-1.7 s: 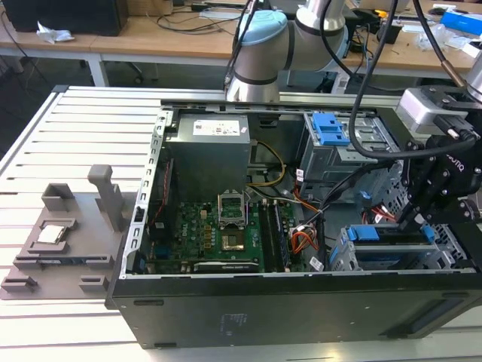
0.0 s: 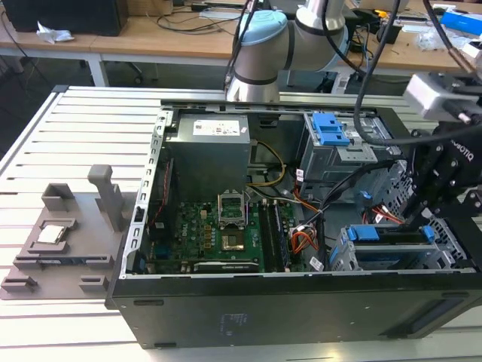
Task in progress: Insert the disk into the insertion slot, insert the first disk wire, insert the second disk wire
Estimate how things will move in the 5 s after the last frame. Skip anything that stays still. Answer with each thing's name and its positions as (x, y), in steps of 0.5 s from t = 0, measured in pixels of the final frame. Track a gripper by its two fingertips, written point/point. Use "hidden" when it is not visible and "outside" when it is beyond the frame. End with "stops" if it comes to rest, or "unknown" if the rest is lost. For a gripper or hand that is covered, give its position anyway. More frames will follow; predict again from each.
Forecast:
gripper: (409, 216)/(415, 225) (418, 204)/(421, 208) (422, 201)/(422, 201) (422, 201)/(422, 201) (422, 201)/(422, 201) (415, 198)/(421, 206) (395, 202)/(400, 210) (387, 203)/(392, 211) (379, 200)/(383, 208) (372, 195)/(376, 202) (368, 192)/(372, 199)

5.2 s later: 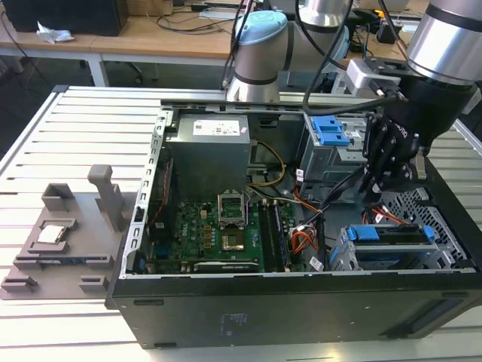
gripper: (366, 191)/(370, 198) (366, 196)/(369, 203) (367, 198)/(370, 205) (369, 201)/(369, 201) (369, 201)/(369, 202) (367, 198)/(371, 205) (368, 196)/(372, 203) (366, 196)/(369, 203) (363, 196)/(366, 203) stops

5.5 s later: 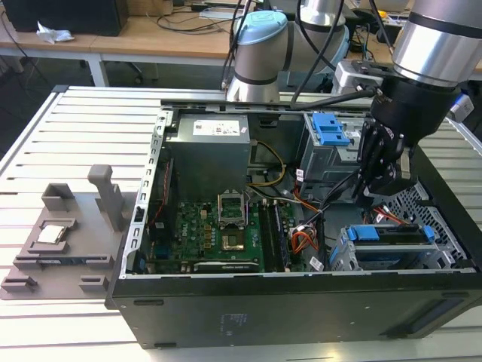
blue disk wire with black connector: (364, 200) (364, 200) (364, 200) (365, 199) (367, 201) (371, 212) (375, 214) (378, 214) (380, 215) (383, 218) (384, 219)
gripper: (361, 197)/(363, 204) (362, 199)/(363, 202) (362, 200)/(363, 202) (363, 197)/(364, 199) (368, 198)/(368, 200) (372, 206)/(373, 209) (380, 209)/(381, 212) (383, 211)/(384, 213) (385, 214)/(387, 217) (389, 220)/(391, 223) (391, 218)/(393, 220)

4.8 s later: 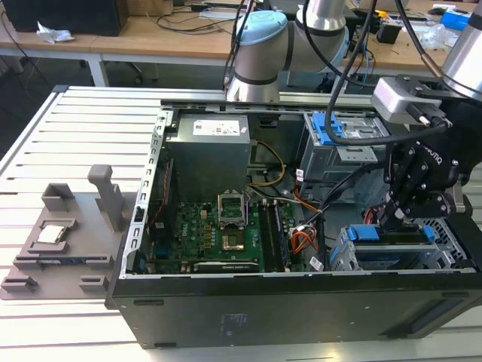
gripper: (391, 219)/(392, 222) (392, 217)/(394, 220) (395, 211)/(397, 214) (395, 210)/(397, 213) (394, 208)/(398, 215) (391, 204)/(400, 218) (387, 206)/(395, 221) (383, 205)/(390, 220) (380, 204)/(386, 218) (378, 206)/(385, 220) (377, 208)/(383, 222)

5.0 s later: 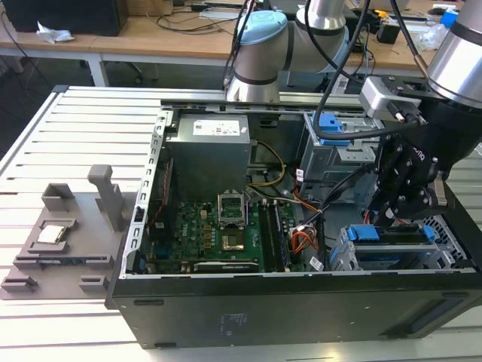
blue disk wire with black connector: (378, 216) (377, 215) (377, 215) (376, 215) (375, 214) (377, 215) (380, 216) (383, 217) (387, 219) (390, 219) (392, 219)
gripper: (377, 208)/(383, 222) (379, 212)/(381, 218) (380, 214)/(381, 216) (380, 213)/(381, 215) (383, 208)/(385, 210) (384, 208)/(386, 210) (389, 210)/(391, 212) (396, 220)/(397, 222) (399, 220)/(401, 222) (404, 219)/(406, 221) (408, 219)/(409, 222)

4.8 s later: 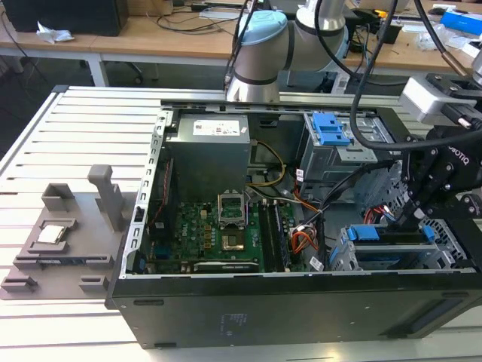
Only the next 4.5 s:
gripper: (407, 219)/(409, 222) (409, 219)/(411, 221) (411, 219)/(413, 221) (411, 222)/(412, 224) (410, 225)/(411, 227) (409, 225)/(412, 228) (407, 221)/(415, 232) (404, 216)/(412, 227) (395, 211)/(402, 222) (388, 213)/(395, 223)

